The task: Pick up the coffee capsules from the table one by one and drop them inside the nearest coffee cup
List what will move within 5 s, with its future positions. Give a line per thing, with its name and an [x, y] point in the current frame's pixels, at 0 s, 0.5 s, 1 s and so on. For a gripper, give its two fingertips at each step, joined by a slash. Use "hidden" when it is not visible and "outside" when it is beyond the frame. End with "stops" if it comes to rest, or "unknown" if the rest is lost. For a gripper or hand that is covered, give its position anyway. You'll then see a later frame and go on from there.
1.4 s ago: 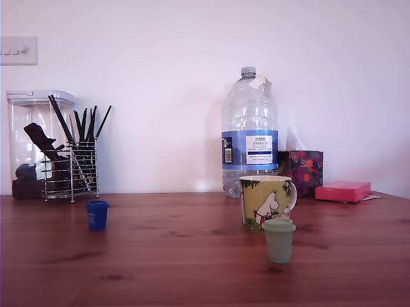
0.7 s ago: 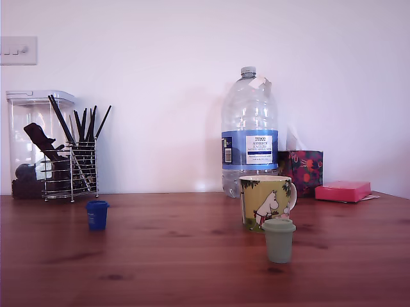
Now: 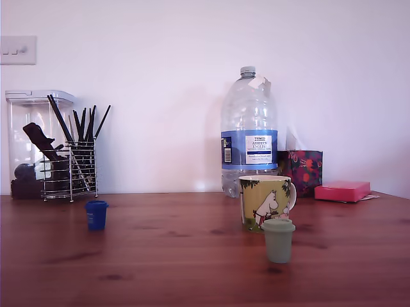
blue coffee capsule: [97, 216] [97, 216] [97, 216] [97, 216] [98, 216] [101, 216] [105, 216] [139, 159] [188, 124] [235, 96] [263, 134]
black robot gripper: outside outside [52, 193]/[49, 191] [93, 194]/[89, 191] [113, 213]/[108, 207] [116, 222]/[112, 214] [120, 223]/[117, 218] [155, 166]/[152, 164] [204, 132]/[200, 132] [251, 106]/[246, 106] [279, 145]/[270, 145]

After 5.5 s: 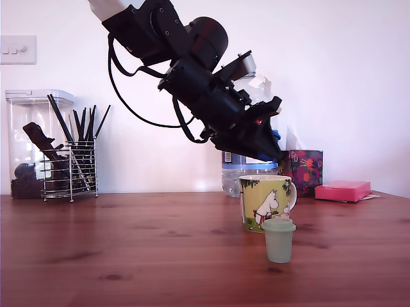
blue coffee capsule: [268, 145] [264, 178] hidden hidden hidden hidden hidden hidden hidden hidden hidden
black robot gripper: [283, 157]/[272, 156] [270, 160]/[249, 161] [272, 160]/[247, 161] [258, 143]/[242, 144] [243, 126]/[236, 127] [229, 145]/[225, 145] [218, 181]/[214, 178] [243, 214]/[237, 208] [268, 243]/[259, 234] [295, 224]/[275, 216] [304, 242]/[273, 230]

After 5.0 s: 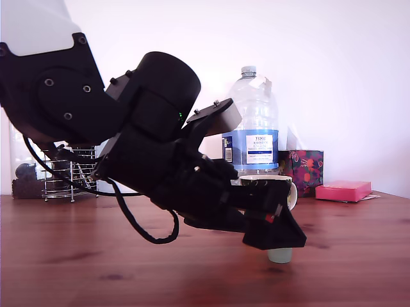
pale green coffee capsule: [279, 240] [279, 240] [280, 239] [283, 216] [285, 156] [276, 151] [264, 160] [263, 159] hidden hidden hidden
black robot gripper: [305, 241]/[273, 229] [299, 249]/[277, 240] [294, 254]/[281, 247] [296, 230]/[283, 226] [297, 168]/[284, 167] [286, 162]/[272, 163] [272, 171]/[257, 172] [270, 170]/[255, 171] [278, 171]/[248, 170] [265, 176]/[254, 176] [244, 160]/[240, 161]

